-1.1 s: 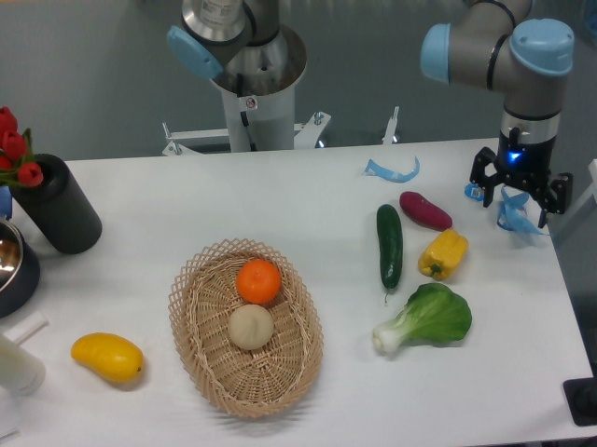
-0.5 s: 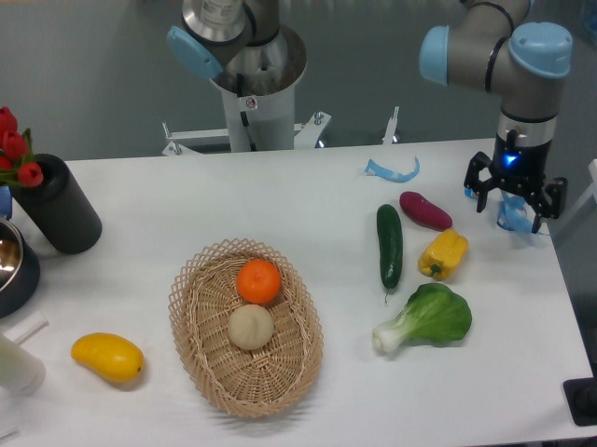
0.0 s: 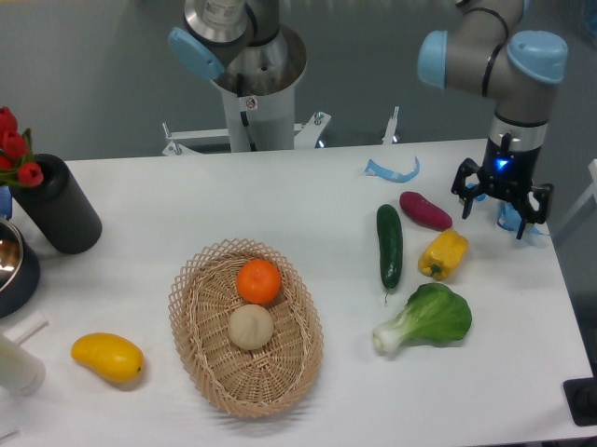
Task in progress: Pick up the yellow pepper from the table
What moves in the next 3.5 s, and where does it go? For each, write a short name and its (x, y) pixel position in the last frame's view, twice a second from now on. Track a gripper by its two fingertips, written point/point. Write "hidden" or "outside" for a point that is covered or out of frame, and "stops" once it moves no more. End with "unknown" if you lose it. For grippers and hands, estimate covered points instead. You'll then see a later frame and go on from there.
yellow bell pepper: (443, 254) (443, 254) (443, 254) (443, 254) (447, 254) (453, 255) (468, 261) (460, 265)
gripper: (519, 235)/(468, 217) (497, 244)/(451, 223) (479, 253)/(435, 231) (470, 256)/(428, 233) (462, 258)/(429, 239) (463, 253)/(451, 246) (490, 263)/(472, 259) (464, 260)/(444, 256)

